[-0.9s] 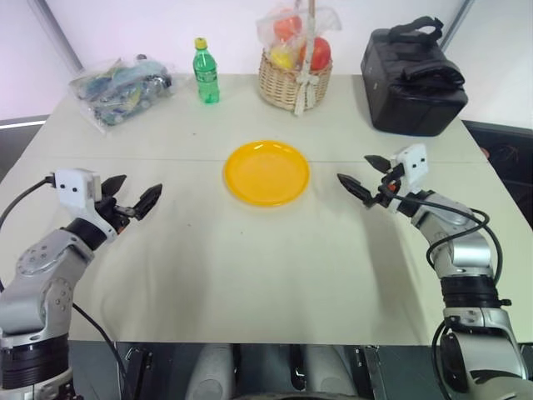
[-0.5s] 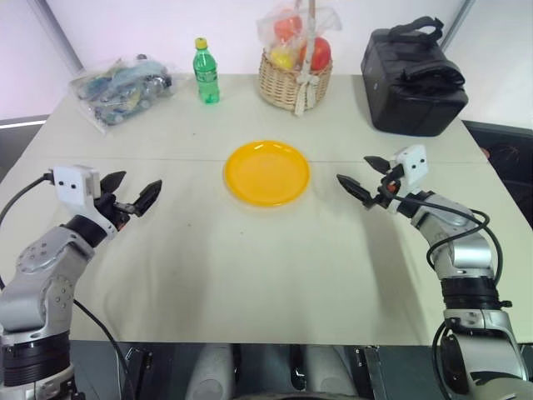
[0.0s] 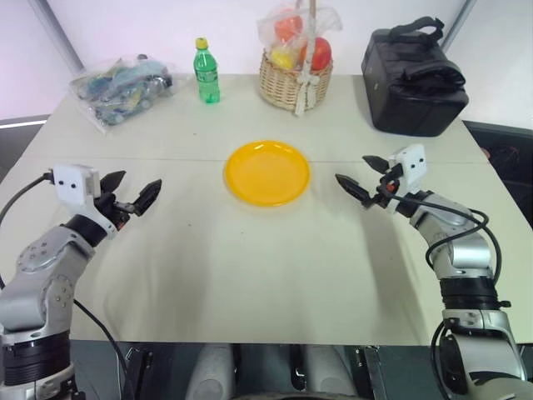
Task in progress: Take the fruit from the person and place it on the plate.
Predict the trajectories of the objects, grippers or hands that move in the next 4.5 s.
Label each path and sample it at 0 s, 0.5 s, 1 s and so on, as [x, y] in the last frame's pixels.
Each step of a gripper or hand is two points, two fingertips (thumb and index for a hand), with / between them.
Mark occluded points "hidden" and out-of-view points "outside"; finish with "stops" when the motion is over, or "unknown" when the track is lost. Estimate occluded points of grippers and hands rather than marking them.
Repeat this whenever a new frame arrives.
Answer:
red and yellow fruit: hidden [531, 127] [390, 86] [380, 93] [378, 98] [384, 102] [376, 114] [321, 150] [300, 164] [281, 176]
left gripper: [126, 171]/[161, 179] [125, 168]/[161, 177] [125, 168]/[161, 177] [158, 143]/[185, 165] [186, 137]/[203, 161] [194, 138]/[211, 162] [188, 148]/[207, 171] [180, 164]/[200, 186] [171, 171]/[194, 193] [159, 168]/[186, 190]
right gripper: [336, 174]/[362, 157] [335, 174]/[362, 157] [336, 173]/[362, 156] [341, 175]/[369, 159] [366, 156]/[401, 146] [371, 104]/[405, 102] [355, 112]/[388, 106] [304, 152]/[331, 140] [284, 156]/[311, 141] [276, 137]/[304, 119]
person's hand: outside outside [390, 57]/[348, 86] [388, 70]/[350, 95] [385, 76]/[349, 101] [392, 79]/[352, 104] [403, 93]/[366, 115] [430, 138]/[426, 142] [468, 162]/[460, 159] [499, 182]/[488, 173]

